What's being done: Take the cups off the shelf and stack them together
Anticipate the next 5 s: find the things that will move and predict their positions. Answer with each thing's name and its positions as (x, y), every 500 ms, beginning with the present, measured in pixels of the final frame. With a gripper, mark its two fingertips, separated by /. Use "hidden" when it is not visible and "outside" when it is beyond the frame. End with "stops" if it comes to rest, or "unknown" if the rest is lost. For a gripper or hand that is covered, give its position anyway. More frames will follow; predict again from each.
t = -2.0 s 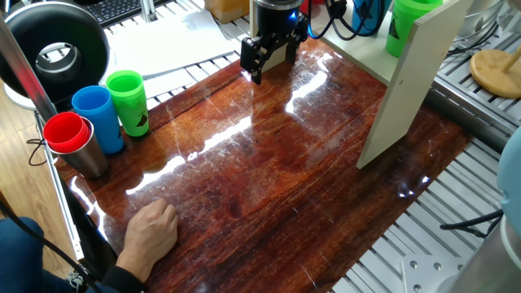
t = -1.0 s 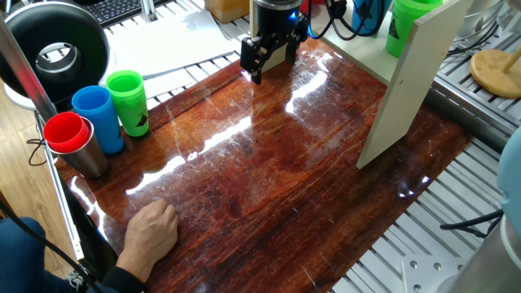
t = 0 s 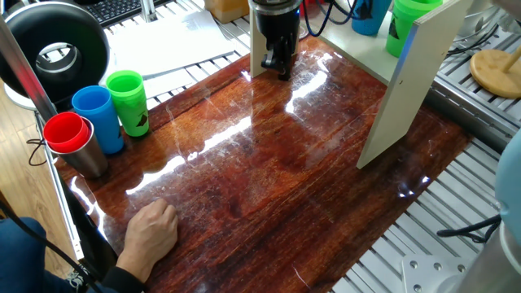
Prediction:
gripper: (284, 80)/(284, 79) (294, 77)/(294, 77) (318, 67)/(318, 66) (325, 67)/(325, 66) (308, 74)/(308, 73) (315, 66)/(314, 66) (333, 49)/(330, 40) (369, 10)/outside outside outside outside

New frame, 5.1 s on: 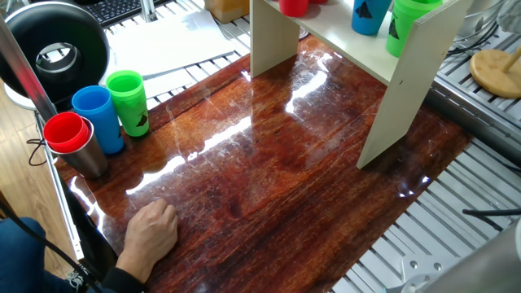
green plastic cup: (411, 23) (411, 23) (410, 22) (404, 18) (397, 12) (386, 10) (348, 25) (312, 62) (301, 101) (305, 121) (297, 130)
blue plastic cup: (370, 8) (370, 8) (370, 8) (369, 7) (364, 1) (355, 0) (323, 9) (304, 35) (311, 69) (320, 91) (312, 102)
gripper: outside outside outside outside outside outside outside (310, 33)/(309, 32) (306, 83)/(307, 83) (319, 97)/(319, 96) (304, 106)/(304, 106)

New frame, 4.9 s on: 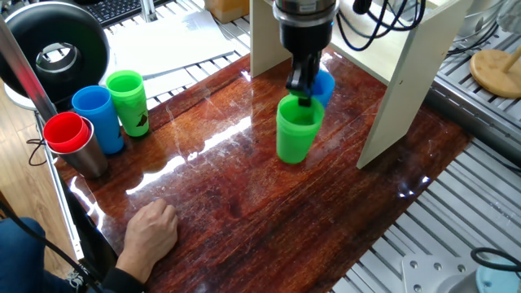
green plastic cup: (298, 128) (291, 138) (276, 156) (270, 167) (269, 171) stops
blue plastic cup: (313, 99) (308, 112) (290, 129) (281, 139) (278, 143) stops
gripper: (305, 105)/(305, 105) (295, 120)/(295, 120) (281, 137)/(281, 136) (277, 145)/(277, 145) (274, 154)/(275, 150) (272, 157)/(275, 146) (271, 156)/(275, 145) (270, 154)/(274, 141) (286, 132)/(289, 121) (311, 88)/(313, 78) (317, 60)/(317, 59)

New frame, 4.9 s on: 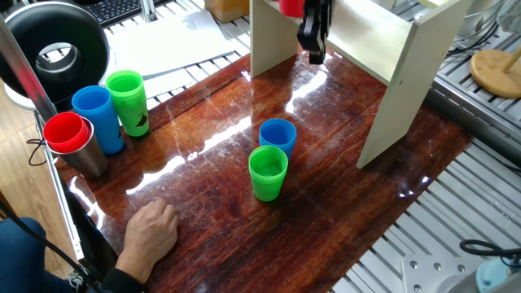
gripper: (316, 66)/(318, 61) (320, 56)/(320, 55) (313, 52)/(314, 51) (306, 47)/(314, 42) (317, 20)/(332, 7) outside outside outside outside stops

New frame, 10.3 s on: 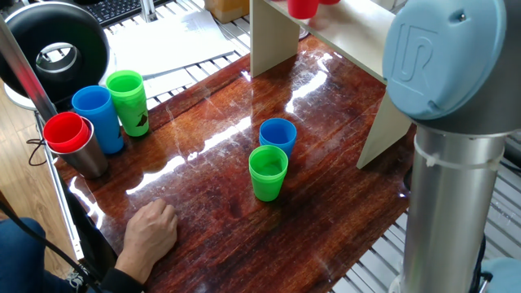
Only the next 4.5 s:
red plastic cup: (303, 2) (296, 7) (311, 12) (324, 13) (336, 11) (341, 11) (321, 23) (301, 35) (289, 49) (290, 57)
red plastic cup: (329, 0) (326, 2) (337, 3) hidden hidden hidden hidden (299, 24) (295, 31) (294, 38)
blue plastic cup: hidden hidden hidden hidden hidden hidden hidden (301, 8) (297, 14) (294, 21)
gripper: outside outside outside outside outside outside outside outside (288, 26)/(288, 25) (294, 31)/(294, 30)

